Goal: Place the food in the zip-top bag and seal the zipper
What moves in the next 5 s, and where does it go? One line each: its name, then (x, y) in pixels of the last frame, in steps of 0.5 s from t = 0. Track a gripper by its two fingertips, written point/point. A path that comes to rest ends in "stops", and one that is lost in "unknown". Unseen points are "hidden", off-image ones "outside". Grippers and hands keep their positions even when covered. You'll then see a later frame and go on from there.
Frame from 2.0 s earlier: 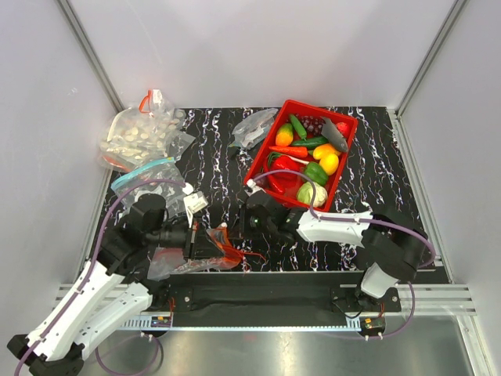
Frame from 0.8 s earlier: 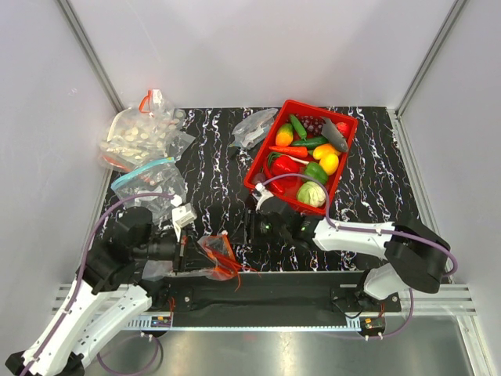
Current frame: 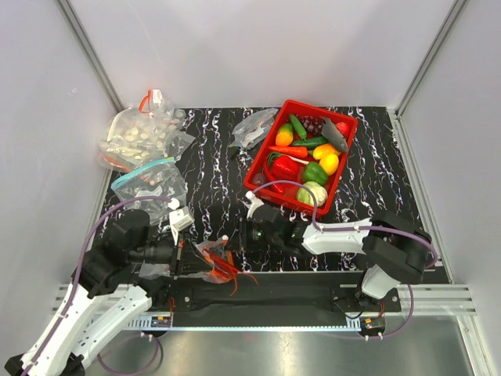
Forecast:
clear zip-top bag with orange zipper: (192, 262) (225, 235) (250, 237) (274, 239) (268, 223) (260, 206) (248, 202) (244, 200) (237, 194) (230, 184) (238, 183)
red toy lobster: (200, 263) (229, 238) (252, 238) (275, 240) (268, 226) (260, 213) (249, 210) (244, 208) (237, 202) (229, 193) (234, 193)
red bell pepper: (285, 167) (285, 167) (285, 167) (285, 167) (285, 167) (285, 167) (285, 167) (285, 167) (286, 167) (287, 168) (302, 154)
robot's left gripper: (213, 267)/(213, 267) (213, 265)/(213, 265) (224, 254)/(225, 254) (226, 230)/(226, 230) (234, 194)/(234, 194) (220, 183)/(220, 183) (207, 178)/(207, 178) (199, 176)/(199, 176) (197, 161)/(197, 161) (213, 136)/(213, 136) (259, 135)/(259, 135)
robot's right gripper: (226, 247)/(229, 247) (251, 209)/(251, 209) (292, 204)/(292, 204) (307, 215)/(307, 215) (311, 214)/(311, 214) (297, 191)/(319, 192) (305, 163)/(326, 166) (281, 162)/(303, 157) (276, 167)/(294, 158) (278, 167)/(294, 161) (301, 144)/(320, 143)

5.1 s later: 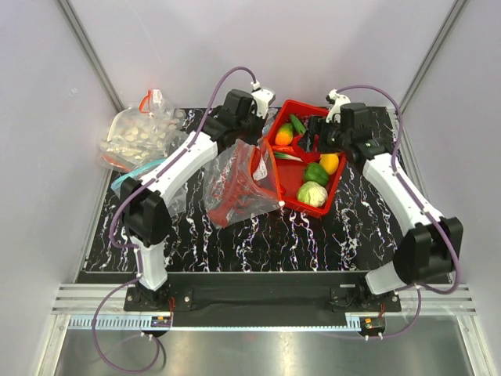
clear zip-top bag with orange zipper: (241, 183) (230, 182) (225, 182) (225, 183) (228, 181) (230, 184) (230, 190) (229, 197) (232, 196) (235, 208) (236, 214)
red toy lobster: (236, 193) (226, 189) (222, 187) (222, 187) (225, 186) (226, 190) (225, 199) (226, 205) (233, 200) (234, 209) (235, 213)
red bell pepper: (306, 149) (308, 155) (308, 157) (308, 158) (293, 163) (267, 169) (255, 172) (235, 189) (227, 205) (231, 224) (234, 234)
robot's left gripper: (261, 135)/(261, 135) (252, 131)/(276, 144) (224, 138)/(250, 142) (246, 156)/(251, 156) (248, 154)/(248, 154) (242, 161)/(242, 161) (239, 163)/(239, 163) (242, 166)/(242, 166) (235, 166)/(235, 166) (231, 166)/(231, 166) (234, 196)/(256, 210)
robot's right gripper: (300, 143)/(318, 143) (301, 156)/(320, 157) (302, 152)/(320, 153) (302, 151)/(320, 152) (289, 158)/(305, 159) (263, 165)/(277, 165) (249, 170)/(264, 172) (235, 176)/(249, 181) (235, 173)/(252, 176) (251, 179)/(259, 180) (268, 178)/(288, 180)

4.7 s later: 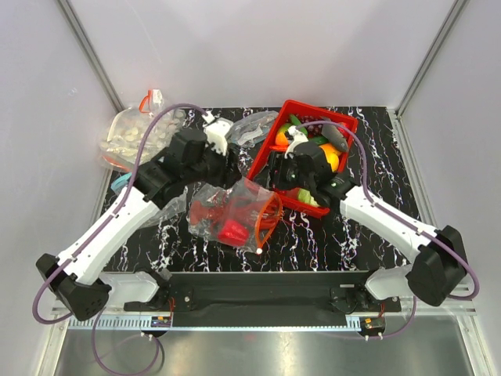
clear zip-top bag with orange zipper: (236, 215) (236, 213) (236, 212) (237, 213) (241, 215) (242, 197) (238, 196) (236, 194) stops
red toy lobster: (235, 213) (235, 213) (235, 213) (244, 216) (250, 219) (248, 199) (244, 199) (242, 198) (239, 199) stops
red bell pepper: (233, 233) (235, 235) (236, 236) (233, 230) (233, 227) (231, 209) (225, 207) (224, 206) (222, 208) stops
orange carrot with green leaves: (291, 151) (291, 151) (291, 151) (291, 151) (291, 151) (291, 151) (291, 151) (291, 152) (292, 157) (287, 178) (281, 200)
robot's left gripper: (227, 170)/(241, 176) (241, 207)/(264, 225) (257, 213)/(272, 225) (255, 209)/(255, 209) (249, 200)/(249, 200) (234, 172)/(234, 172) (234, 171)/(234, 171) (232, 168)/(232, 168) (229, 172)/(229, 172) (231, 176)/(231, 176) (234, 176)/(234, 176)
robot's right gripper: (255, 179)/(270, 179) (289, 175)/(309, 179) (309, 173)/(331, 181) (303, 165)/(326, 171) (294, 156)/(317, 161) (290, 155)/(308, 152) (288, 156)/(304, 145) (290, 153)/(301, 143) (290, 153)/(296, 149) (287, 143)/(294, 140) (278, 185)/(284, 183)

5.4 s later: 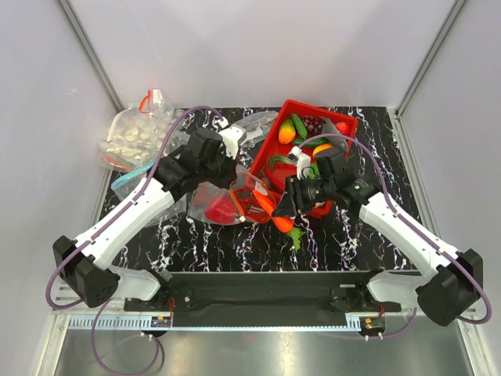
clear zip-top bag with orange zipper: (233, 198) (233, 196) (233, 198) (234, 201) (234, 202) (233, 202) (233, 202) (236, 209) (257, 209) (262, 208) (263, 209)
red toy lobster: (239, 202) (236, 200) (236, 200) (238, 200) (237, 201) (237, 201) (236, 202) (239, 208) (261, 213) (266, 214) (267, 214)
red bell pepper: (221, 209) (223, 209) (226, 210) (227, 216) (227, 217) (226, 218) (225, 217) (227, 221) (237, 210) stops
orange carrot with green leaves: (277, 215) (257, 195) (240, 196) (225, 203) (222, 204) (222, 204) (224, 202) (233, 207) (259, 206) (265, 206) (265, 206)
robot's left gripper: (235, 177)/(235, 177) (236, 178)/(236, 178) (239, 178)/(239, 178) (239, 177)/(239, 177) (239, 177)/(239, 177) (239, 178)/(239, 178) (240, 178)/(240, 178) (227, 169)/(248, 182) (220, 186)/(237, 207) (234, 202)/(240, 232) (249, 204)/(251, 218)
robot's right gripper: (274, 214)/(279, 212) (250, 188)/(256, 189) (244, 185)/(259, 187) (271, 200)/(286, 199) (268, 215)/(280, 213) (255, 212)/(266, 205) (247, 206)/(249, 204) (245, 207)/(245, 207) (251, 191)/(251, 191) (253, 189)/(253, 189) (255, 186)/(255, 186)

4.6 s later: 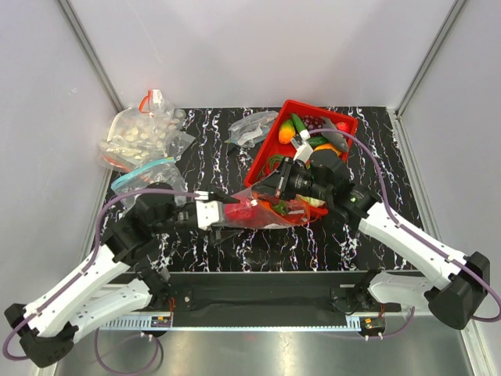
clear zip-top bag with orange zipper: (262, 208) (263, 209) (264, 210) (261, 215) (259, 220) (260, 225) (261, 230) (262, 231) (263, 233) stops
red toy lobster: (266, 214) (267, 215) (268, 215) (266, 220) (265, 225) (265, 230) (265, 234) (265, 236) stops
red bell pepper: (240, 208) (241, 209) (242, 210) (241, 217) (239, 224) (238, 227) (238, 230) (240, 228) (242, 226) (244, 224) (243, 230)
orange carrot with green leaves: (265, 206) (265, 206) (266, 207) (265, 210) (264, 215) (264, 219) (265, 223) (266, 225) (268, 227) stops
robot's left gripper: (240, 203)/(244, 230) (246, 200)/(248, 212) (242, 187)/(248, 211) (250, 201)/(250, 201) (248, 211)/(248, 211) (248, 214)/(248, 214) (246, 214)/(246, 214) (247, 210)/(248, 220) (247, 204)/(250, 225) (245, 197)/(251, 222) (253, 213)/(254, 218)
robot's right gripper: (254, 188)/(254, 188) (255, 185)/(255, 185) (255, 186)/(255, 186) (253, 188)/(254, 189) (264, 204)/(272, 202) (264, 228)/(269, 219) (255, 236)/(260, 228) (255, 221)/(255, 221) (254, 216)/(254, 216) (253, 221)/(253, 221) (255, 223)/(255, 223)

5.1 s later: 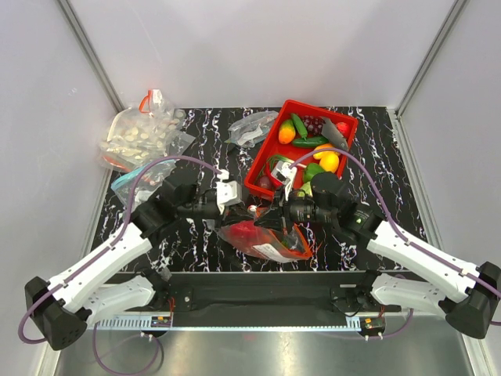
clear zip-top bag with orange zipper: (263, 235) (263, 228) (263, 230) (262, 232) (261, 232) (257, 230) (254, 228) (244, 217) (244, 216) (246, 219) (247, 222)
red toy lobster: (265, 239) (265, 233) (264, 234) (263, 235) (261, 235) (258, 234) (254, 233) (246, 224) (245, 223) (247, 226) (247, 228)
red bell pepper: (243, 231) (242, 223) (242, 225) (243, 227) (241, 226) (237, 224) (233, 221) (228, 211) (228, 209) (230, 214) (231, 217)
orange carrot with green leaves: (268, 230) (266, 225) (267, 227) (267, 230) (266, 230) (262, 229) (258, 227) (249, 221) (248, 221) (250, 224) (250, 226)
robot's left gripper: (254, 216)/(254, 216) (251, 212)/(251, 212) (251, 212)/(251, 212) (251, 214)/(251, 214) (251, 213)/(251, 213) (250, 211)/(250, 211) (244, 206)/(244, 206) (221, 184)/(221, 184) (213, 168)/(223, 180) (225, 165)/(238, 189) (235, 180)/(237, 213)
robot's right gripper: (255, 223)/(255, 222) (265, 225)/(270, 214) (256, 214)/(262, 200) (251, 214)/(255, 202) (250, 209)/(250, 209) (257, 211)/(257, 211) (257, 212)/(257, 212) (265, 219)/(265, 219) (267, 224)/(267, 224) (261, 219)/(261, 219) (263, 223)/(263, 223)

